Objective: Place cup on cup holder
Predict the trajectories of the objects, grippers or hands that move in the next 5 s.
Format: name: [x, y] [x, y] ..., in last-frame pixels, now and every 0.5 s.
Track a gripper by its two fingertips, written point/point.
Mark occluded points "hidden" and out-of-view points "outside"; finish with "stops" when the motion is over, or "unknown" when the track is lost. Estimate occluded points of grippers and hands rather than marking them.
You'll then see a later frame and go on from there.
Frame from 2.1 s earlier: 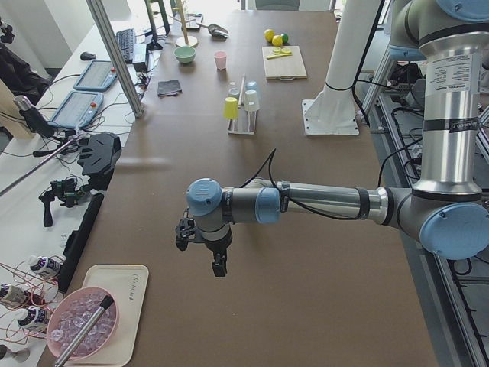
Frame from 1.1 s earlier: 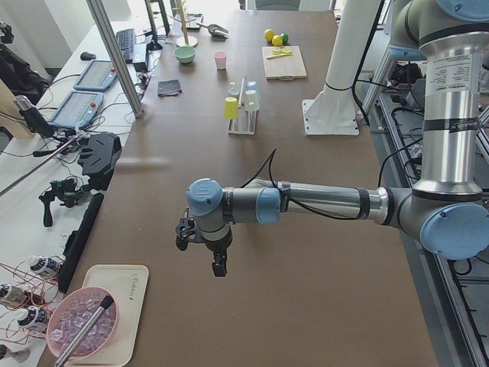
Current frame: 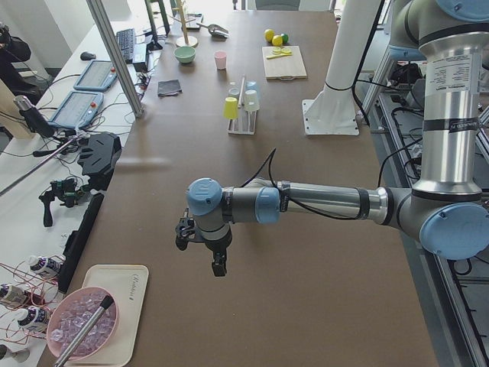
robot's left gripper: [223, 272]/[226, 245] [223, 271]/[225, 244] [222, 271]/[225, 244] [222, 271]/[225, 244] [223, 270]/[225, 243] [221, 269]/[224, 242] [205, 246]/[209, 221] [196, 220]/[201, 199] [200, 204]/[208, 185] [208, 203]/[216, 186] [219, 207]/[224, 189]
robot's right gripper: [235, 10]/[236, 4] [228, 15]/[228, 9] [221, 26]/[220, 19] [212, 33]/[209, 24] [206, 40]/[200, 32] [209, 50]/[200, 42] [212, 55]/[201, 48] [215, 59]/[204, 52] [219, 64]/[207, 58] [223, 66]/[211, 62] [226, 67]/[214, 62]

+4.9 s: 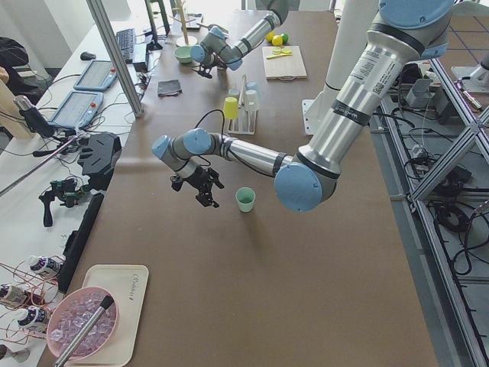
pink cup: [220, 60] [220, 60] [220, 60] [220, 60] [220, 59] [221, 59] [221, 57] [220, 50] [219, 40] [219, 29] [219, 29]
robot's left gripper: [218, 206]/[223, 189] [227, 209]/[231, 191] [232, 211]/[236, 193] [236, 212]/[239, 194] [238, 213]/[240, 195] [240, 213]/[242, 195] [242, 213]/[244, 195] [245, 215]/[246, 197] stops
robot's right gripper: [226, 67]/[213, 62] [227, 67]/[215, 62] [228, 67]/[216, 62] [228, 66]/[216, 62] [228, 64]/[216, 60] [228, 63]/[216, 59] [228, 62]/[217, 58] [226, 52]/[217, 49] [224, 38]/[215, 34] [227, 31]/[218, 27] [228, 30]/[220, 27]

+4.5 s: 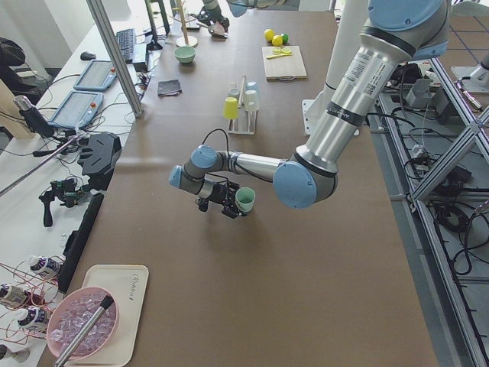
green cup: [245, 200] [246, 200] [246, 200] [247, 200] [243, 194] [237, 186] [223, 177] [208, 168] [194, 158] [190, 135] [188, 114]
pink cup: [219, 29] [219, 29] [219, 30] [215, 32] [214, 29] [213, 25] [216, 32] [218, 40] [220, 47] [223, 55] [226, 63]
robot's left gripper: [246, 215]/[247, 197] [247, 214]/[248, 197] [248, 214]/[249, 197] [250, 212]/[251, 199] [252, 207]/[252, 195] [240, 198]/[241, 185] [222, 182]/[229, 171] [202, 179]/[213, 171] [183, 169]/[196, 164] [173, 149]/[184, 143] [173, 118]/[182, 110]
robot's right gripper: [227, 31]/[218, 27] [228, 30]/[220, 27] [227, 34]/[219, 32] [221, 37]/[211, 36] [217, 35]/[205, 33] [218, 30]/[206, 27] [217, 32]/[205, 29] [218, 41]/[206, 39] [221, 50]/[210, 49] [227, 64]/[217, 62] [229, 72]/[218, 70]

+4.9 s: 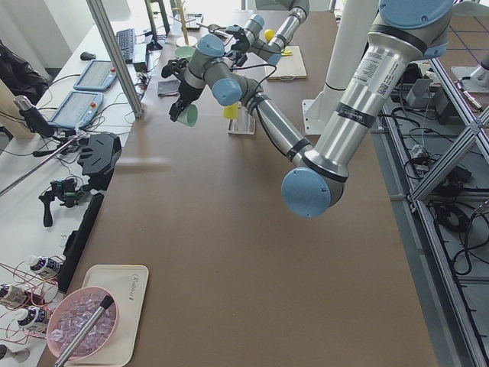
green cup: [187, 115] [195, 106] [203, 98] [216, 92] [234, 89] [251, 87] [251, 89] [252, 90] [250, 91] stops
pink cup: [226, 62] [226, 67] [225, 72] [225, 74] [227, 75] [229, 76] [231, 77] [233, 78] [233, 81] [232, 85] [232, 87]
robot's left gripper: [173, 122]/[182, 113] [174, 105]/[184, 96] [187, 95]/[198, 86] [208, 95]/[219, 88] [227, 88]/[237, 82] [242, 85]/[251, 79] [246, 86]/[255, 80] [243, 89]/[252, 83] [242, 87]/[251, 81] [240, 89]/[248, 83] [238, 91]/[246, 85]
robot's right gripper: [229, 71]/[218, 69] [232, 78]/[221, 75] [232, 80]/[221, 77] [230, 80]/[220, 77] [230, 80]/[219, 77] [230, 80]/[220, 77] [234, 81]/[223, 78] stops

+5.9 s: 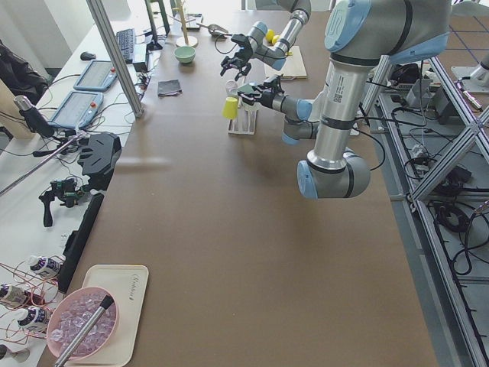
green cup: [248, 94] [248, 102] [249, 109] stops
robot's left gripper: [238, 93]/[246, 87] [238, 93]/[246, 88] [238, 96]/[249, 88] [229, 89]/[241, 80] [218, 75]/[231, 69] [213, 90]/[226, 84] [179, 105]/[194, 98] [177, 142]/[191, 131] [181, 181]/[191, 166] [192, 216]/[197, 195] [216, 263]/[219, 236]
robot's right gripper: [234, 79]/[221, 75] [230, 75]/[217, 70] [227, 65]/[214, 63] [233, 60]/[221, 59] [236, 57]/[226, 55] [220, 36]/[215, 31] [220, 13]/[221, 6] [235, 3]/outside [245, 5]/outside [245, 12]/[245, 5] [244, 11]/[244, 4]

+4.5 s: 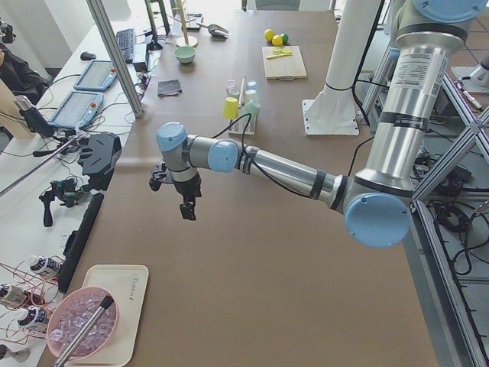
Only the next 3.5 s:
robot's left gripper: [193, 218]/[198, 197] [217, 264]/[220, 238] [228, 276]/[228, 248] [225, 273]/[226, 244] [223, 272]/[224, 244] stops

